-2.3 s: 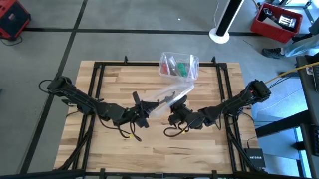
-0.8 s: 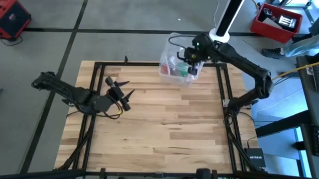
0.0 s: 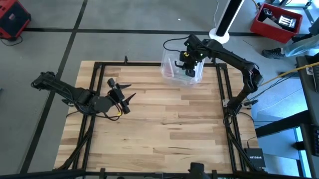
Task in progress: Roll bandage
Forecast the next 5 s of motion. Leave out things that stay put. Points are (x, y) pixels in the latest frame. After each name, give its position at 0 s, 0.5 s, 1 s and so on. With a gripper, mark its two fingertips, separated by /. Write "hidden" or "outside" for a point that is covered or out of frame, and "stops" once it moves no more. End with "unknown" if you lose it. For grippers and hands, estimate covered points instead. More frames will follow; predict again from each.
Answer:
clear plastic lid with black handle: (182, 65) (185, 63) (185, 67) (183, 67) (183, 69) (182, 72) stops
robot's right gripper: (182, 69)/(183, 68) (186, 69)/(186, 68) (185, 72)/(185, 71) (184, 71)/(184, 70) (183, 75)/(183, 74) (180, 76)/(181, 75) (180, 78)/(180, 77) (181, 78)/(181, 77) (180, 81)/(180, 80) (180, 78)/(181, 75) (180, 85)/(180, 81)

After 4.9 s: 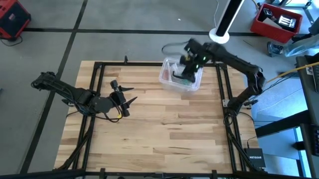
clear plastic lid with black handle: (181, 74) (182, 69) (183, 65) stops
clear plastic box with supplies: (180, 76) (181, 72) (182, 69) stops
robot's left gripper: (134, 88)/(137, 96) (134, 89)/(137, 97) (134, 89)/(136, 97) (135, 92)/(136, 99) (128, 93)/(129, 94) (127, 95)/(127, 95) (126, 95)/(126, 95) (125, 97)/(125, 97) stops
robot's right gripper: (181, 78)/(182, 74) (177, 98)/(177, 94) (178, 85)/(179, 81) (175, 87)/(175, 82) (184, 81)/(185, 80) (192, 85)/(192, 85) (195, 89)/(195, 89) (194, 96)/(194, 96) (194, 97)/(194, 97) (197, 101)/(197, 101) (196, 97)/(196, 96)

